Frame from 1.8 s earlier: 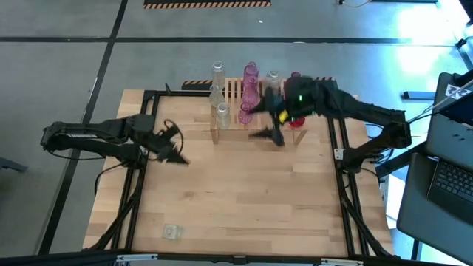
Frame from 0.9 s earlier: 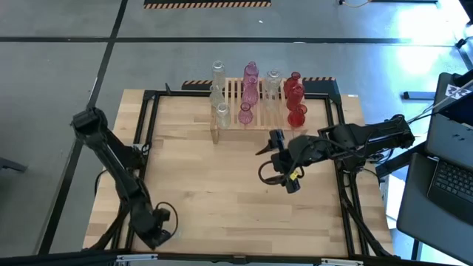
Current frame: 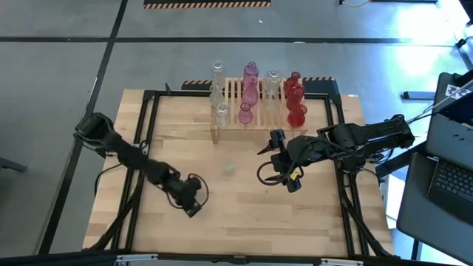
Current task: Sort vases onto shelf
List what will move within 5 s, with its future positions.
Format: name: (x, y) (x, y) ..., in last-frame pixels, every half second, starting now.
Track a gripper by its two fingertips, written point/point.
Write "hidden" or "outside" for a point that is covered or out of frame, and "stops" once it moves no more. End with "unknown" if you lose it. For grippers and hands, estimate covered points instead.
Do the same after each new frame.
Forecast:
robot's left gripper: (194, 210)/(194, 210) (193, 202)/(193, 202) (193, 202)/(193, 202) (195, 190)/(195, 190) (174, 166)/(174, 166) (156, 163)/(156, 163) (153, 165)/(153, 165) (157, 158)/(157, 158) (161, 145)/(161, 145) (162, 142)/(162, 142) (171, 142)/(171, 142)
robot's right gripper: (265, 177)/(259, 156) (267, 175)/(261, 154) (273, 184)/(267, 163) (274, 207)/(279, 185) (232, 206)/(245, 195) (230, 189)/(244, 180) (240, 174)/(256, 166) (266, 164)/(282, 154) (207, 179)/(213, 158) (240, 84)/(254, 61) (324, 69)/(339, 48)

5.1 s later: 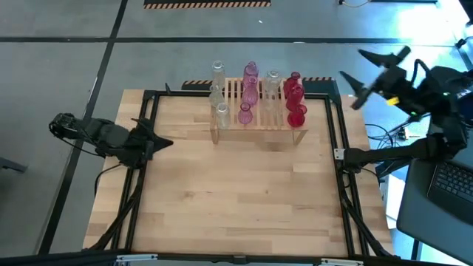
wooden slatted shelf: (259, 109) (259, 109) (259, 109) (259, 109) (259, 109) (259, 109) (259, 109) (257, 109) (254, 109) (250, 109) (248, 109)
tall clear vase: (218, 75) (218, 75) (218, 75) (218, 75) (218, 75) (218, 75) (218, 75) (216, 75) (214, 75) (209, 75) (207, 75)
short clear vase: (223, 116) (223, 116) (223, 116) (223, 116) (223, 116) (223, 116) (223, 116) (221, 116) (218, 116) (213, 116) (211, 116)
small pink vase: (245, 114) (245, 114) (245, 114) (245, 114) (245, 114) (245, 114) (245, 114) (243, 114) (240, 114) (236, 115) (234, 115)
round red vase: (297, 117) (297, 117) (297, 117) (297, 117) (297, 117) (297, 117) (297, 117) (295, 117) (292, 117) (287, 117) (285, 117)
robot's left gripper: (174, 143)/(174, 143) (182, 147)/(182, 147) (183, 147)/(183, 147) (183, 149)/(183, 149) (185, 144)/(185, 144) (187, 144)/(187, 144) (185, 133)/(185, 133) stops
robot's right gripper: (335, 70)/(350, 52) (336, 89)/(348, 81) (322, 75)/(333, 67) (334, 49)/(344, 41) (331, 103)/(337, 93) (320, 124)/(325, 116) (324, 110)/(333, 106) (307, 103)/(315, 99) (300, 102)/(308, 99) (296, 103)/(303, 99) (294, 102)/(301, 98)

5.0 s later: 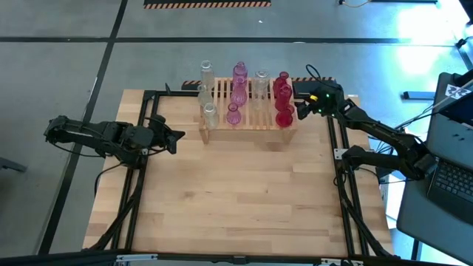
wooden slatted shelf: (248, 109) (238, 108) (228, 107) (222, 107) (222, 107) (222, 107) (221, 107) stops
tall clear vase: (207, 75) (197, 75) (187, 75) (181, 75) stops
short clear vase: (211, 116) (199, 116) (187, 117) (180, 117) (180, 117) (180, 117) (179, 117) stops
small pink vase: (234, 115) (222, 115) (211, 115) (205, 115) (204, 115) (204, 115) (203, 115) stops
round red vase: (285, 117) (274, 118) (263, 118) (256, 119) (256, 119) (255, 119) (254, 119) stops
robot's right gripper: (294, 102)/(301, 98) (286, 105)/(293, 100) (274, 105)/(280, 100) (268, 105)/(274, 99) (269, 117)/(272, 110) (265, 118)/(267, 110) (262, 116)/(264, 103) (254, 117)/(255, 105) (251, 118)/(252, 106) (251, 118)/(252, 108) (253, 119)/(253, 112)

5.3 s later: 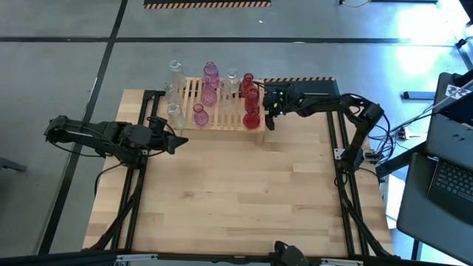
wooden slatted shelf: (218, 107) (218, 107) (217, 107) (215, 107) (213, 108) (210, 108) (208, 108) (206, 109) (202, 110) stops
tall clear vase: (177, 75) (177, 75) (177, 75) (175, 74) (173, 74) (171, 74) (169, 74) (168, 74) stops
short clear vase: (176, 117) (176, 117) (175, 117) (173, 117) (170, 116) (167, 116) (165, 116) (162, 116) (157, 116) stops
small pink vase: (200, 115) (200, 115) (200, 115) (197, 115) (194, 116) (191, 116) (189, 116) (186, 116) (181, 117) stops
round red vase: (251, 119) (251, 119) (251, 120) (248, 120) (245, 121) (242, 121) (240, 122) (237, 123) (232, 126) stops
robot's right gripper: (253, 117)/(254, 111) (254, 119)/(255, 114) (255, 124)/(255, 114) (252, 129)/(251, 116) (248, 126)/(249, 114) (245, 125)/(248, 112) (242, 126)/(246, 114) (243, 125)/(247, 113) (239, 130)/(243, 118) (241, 127)/(242, 121) (241, 126)/(242, 123)

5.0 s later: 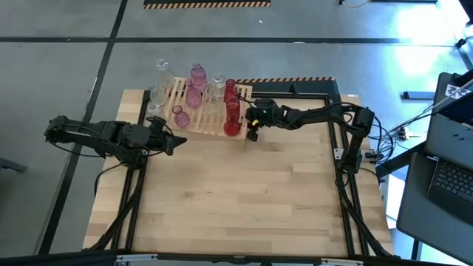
round red vase: (232, 126) (232, 126) (232, 126) (232, 126) (232, 126) (232, 126) (235, 123) (239, 119) stops
robot's left gripper: (187, 140)/(187, 140) (182, 153)/(182, 153) (200, 179)/(200, 179) (208, 170)/(208, 170) (209, 147)/(209, 147) (214, 129)/(214, 129) (211, 122)/(211, 122) (208, 116)/(208, 116) (213, 119)/(213, 119) (217, 129)/(217, 129) (230, 160)/(230, 160)
robot's right gripper: (241, 126)/(242, 123) (247, 129)/(247, 125) (245, 129)/(246, 125) (244, 132)/(245, 128) (244, 126)/(245, 122) (247, 127)/(248, 124) (249, 127)/(249, 123) (250, 127)/(251, 124) (253, 130)/(254, 126) (262, 126)/(263, 122) (269, 122)/(270, 117)

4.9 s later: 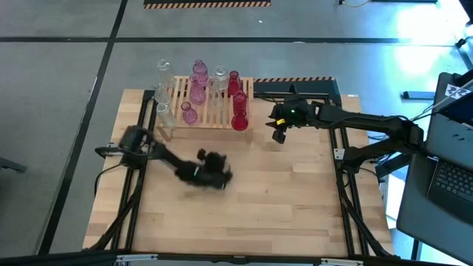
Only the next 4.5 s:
robot's left gripper: (227, 154)/(227, 154) (209, 127)/(209, 127) (133, 69)/(133, 69) (140, 74)/(140, 74) (167, 67)/(167, 67) (156, 66)/(156, 66) (146, 78)/(146, 78) (151, 83)/(151, 83) (153, 87)/(153, 87) (153, 87)/(153, 87)
robot's right gripper: (267, 123)/(268, 118) (267, 114)/(269, 110) (264, 109)/(266, 104) (264, 99)/(266, 95) (261, 105)/(263, 101) (260, 109)/(262, 105) stops

